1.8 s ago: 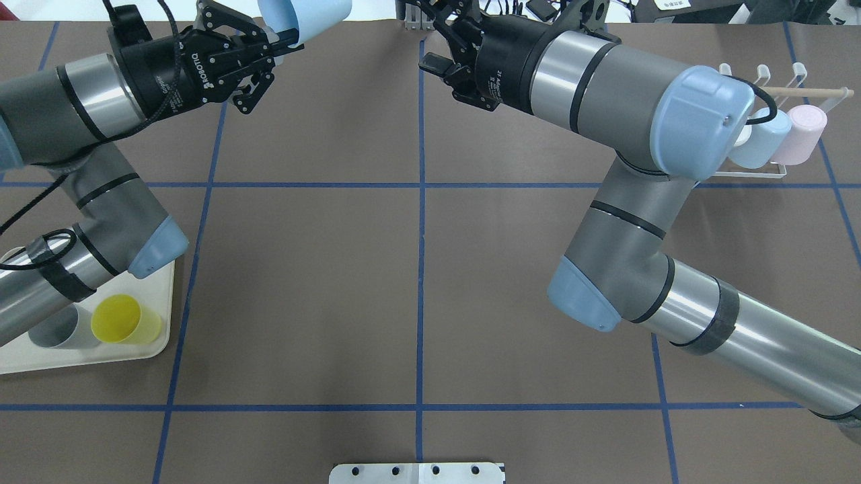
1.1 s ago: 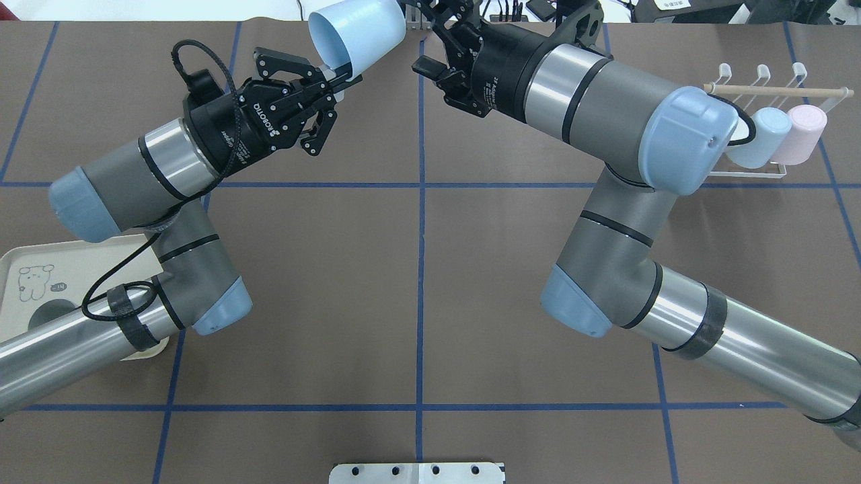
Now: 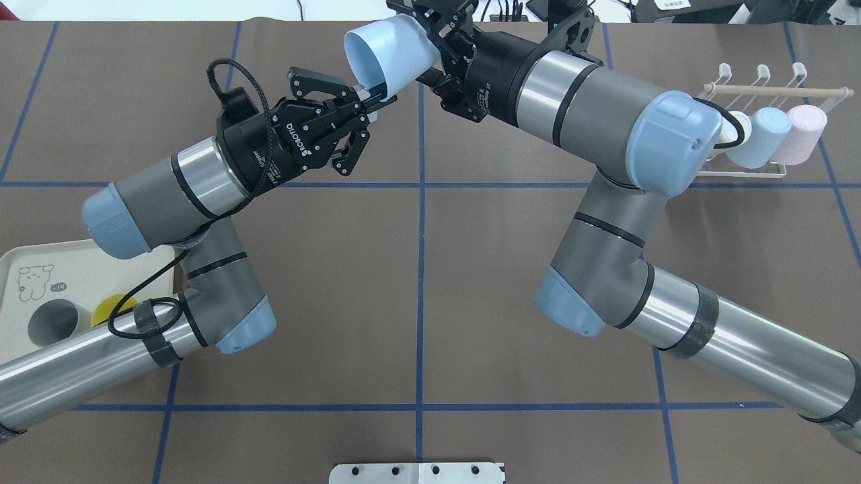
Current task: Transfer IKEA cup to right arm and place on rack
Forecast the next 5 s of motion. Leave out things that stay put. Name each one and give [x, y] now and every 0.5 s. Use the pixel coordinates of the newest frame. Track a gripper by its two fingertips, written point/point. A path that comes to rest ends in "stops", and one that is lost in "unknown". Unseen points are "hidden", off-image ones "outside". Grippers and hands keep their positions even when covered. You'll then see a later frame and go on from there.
light blue cup: [391, 55] [395, 56] [396, 59] [396, 63] [479, 42] [572, 18] [677, 5] [769, 16] [807, 26] [816, 34] [811, 44]
robot's left gripper: [394, 91]/[393, 89] [396, 93]/[396, 91] [397, 93]/[397, 92] [397, 113]/[381, 72] [386, 125]/[358, 58] [365, 127]/[341, 67] [347, 132]/[328, 79] [303, 134]/[293, 89] [266, 137]/[260, 95] [260, 141]/[254, 100] [259, 143]/[253, 102]
robot's right gripper: [394, 2]/[415, 67] [394, 2]/[414, 67] [393, 8]/[410, 63] [393, 16]/[408, 62] outside/[430, 33] outside outside outside outside [801, 17]/[842, 14] [792, 30]/[832, 26]

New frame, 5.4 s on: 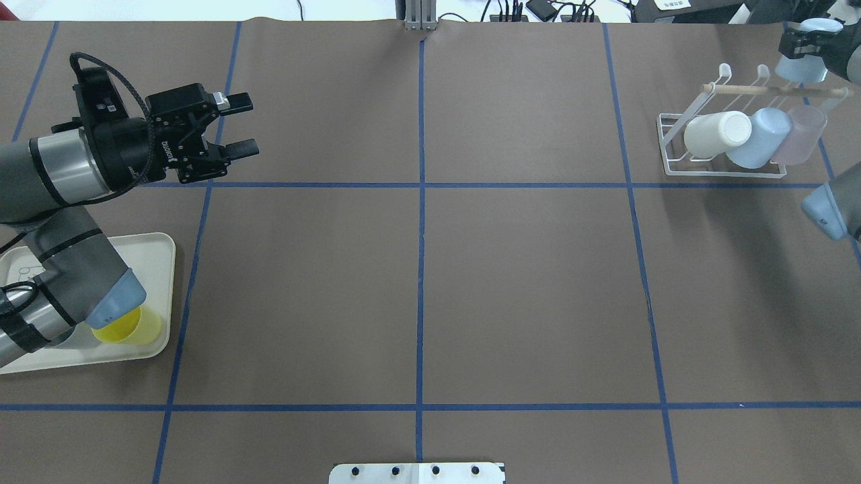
light blue cup: [807, 51] [795, 66] [782, 81] stops
robot's left gripper: [258, 144]/[252, 104] [258, 144]/[252, 104] [215, 127]/[214, 90] [90, 133]/[99, 113] [17, 142]/[31, 130] outside outside outside outside/[22, 321] outside/[40, 326] [22, 305]/[60, 311]
robot's right gripper: [788, 34]/[829, 30] [783, 30]/[839, 24] outside outside outside/[788, 3] outside/[780, 5] outside/[770, 4] [676, 0]/[711, 27] [610, 26]/[642, 58] [597, 25]/[628, 61] [596, 27]/[627, 62]

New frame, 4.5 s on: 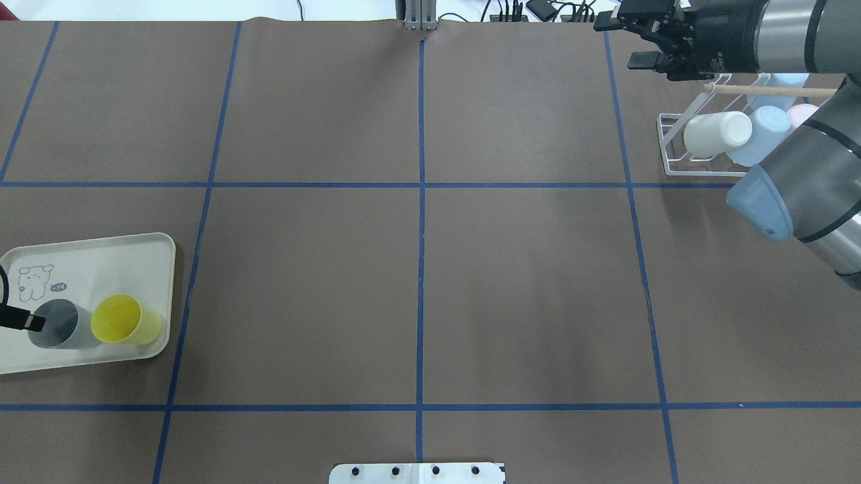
grey cup: [63, 324] [63, 324] [63, 324] [64, 324] [57, 322] [30, 253] [80, 164] [180, 77] [252, 20] [307, 7] [358, 6]
robot's left gripper: [1, 316]/[42, 324] [23, 304]/[60, 311] [23, 307]/[60, 314] [30, 315]/[64, 322] [43, 321]/[44, 321] outside [28, 151]/[29, 151] [155, 93]/[156, 91] [237, 46]/[238, 44] [299, 28]/[299, 26] [356, 32]/[355, 31]
robot's right gripper: [597, 25]/[628, 61] [596, 27]/[627, 62] [596, 26]/[627, 62] [597, 26]/[628, 62] [597, 28]/[628, 63] [597, 28]/[628, 63] [593, 30]/[624, 65] [558, 19]/[588, 61] [496, 2]/[519, 59] [469, 3]/[480, 67] outside/[467, 64]

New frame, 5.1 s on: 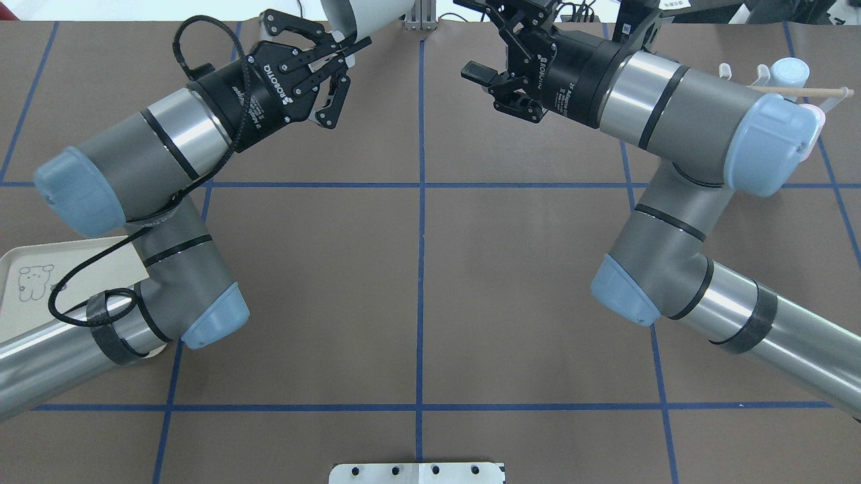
grey cup: [369, 5] [407, 26] [425, 34] [440, 49] [445, 52] [447, 54] [446, 51] [516, 28] [585, 5] [662, 9] [726, 16]
robot's left gripper: [368, 39]/[367, 37] [406, 66]/[405, 64] [422, 71]/[421, 69] [437, 88]/[436, 86] [443, 89]/[442, 88] [445, 90]/[444, 86] [444, 112]/[420, 55] [431, 123]/[406, 51] [396, 140]/[386, 80] [328, 170]/[336, 125] [314, 178]/[324, 133]
robot's right gripper: outside/[465, 65] [454, 2]/[462, 69] [451, 8]/[460, 74] [451, 8]/[459, 74] [449, 7]/[458, 73] [446, 11]/[455, 70] [441, 12]/[449, 61] outside/[482, 29] outside outside outside

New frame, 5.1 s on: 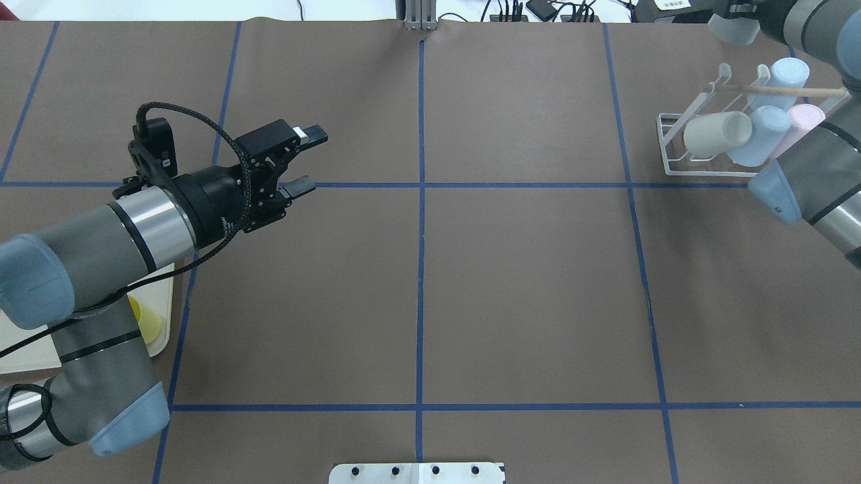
grey cup: [739, 17] [751, 28] [763, 39] [765, 47] [762, 55] [762, 63] [751, 76] [747, 81] stops
robot's left gripper: [312, 179]/[323, 134] [310, 181]/[321, 137] [312, 183]/[323, 140] [313, 188]/[325, 145] [315, 190]/[326, 147] [316, 190]/[327, 147] [317, 188]/[329, 145] [317, 188]/[329, 145] [306, 194]/[328, 156] [247, 212]/[282, 186] [166, 223]/[214, 213]
robot's right gripper: outside [736, 17]/[776, 15] [746, 32]/[787, 29] [747, 36]/[788, 33] [738, 46]/[778, 43] [742, 57]/[782, 54] [743, 59]/[788, 55] [740, 55]/[794, 51] [739, 39]/[790, 35] [729, 19]/[784, 16] [667, 30]/[718, 35]

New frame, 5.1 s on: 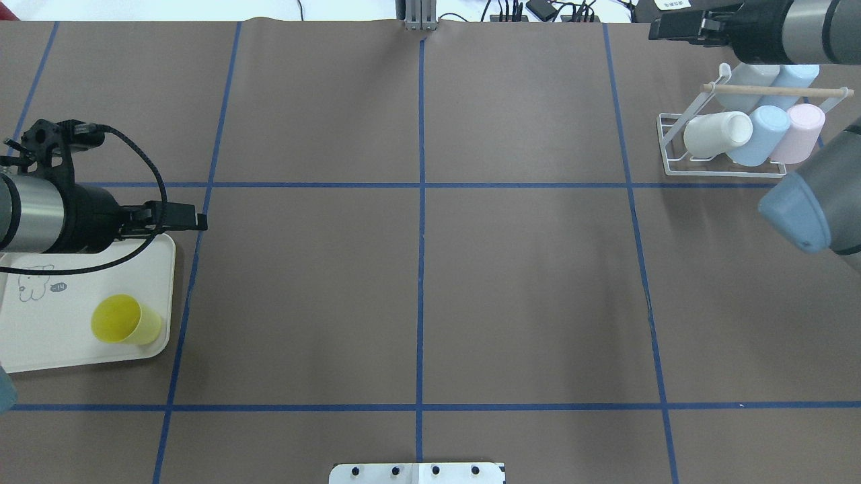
yellow cup: [126, 320] [126, 320] [126, 320] [126, 320] [127, 320] [129, 316] [100, 272] [116, 181] [157, 106] [207, 65] [260, 39]
robot's left gripper: [153, 232]/[203, 225] [91, 285]/[140, 296] [75, 302]/[123, 314] [84, 305]/[125, 314] [95, 308]/[120, 314] [105, 310]/[112, 312] [78, 281]/[79, 281] [74, 182]/[76, 182] [134, 116]/[135, 115] [173, 80]/[173, 79] [240, 59]/[240, 57]
robot's right gripper: [650, 34]/[701, 40] [568, 51]/[615, 68] [545, 62]/[592, 81] [543, 64]/[590, 83] [543, 64]/[590, 84] [543, 64]/[590, 84] [543, 63]/[589, 83] [540, 61]/[586, 83] [520, 46]/[560, 81] [462, 27]/[495, 77] outside/[458, 61]

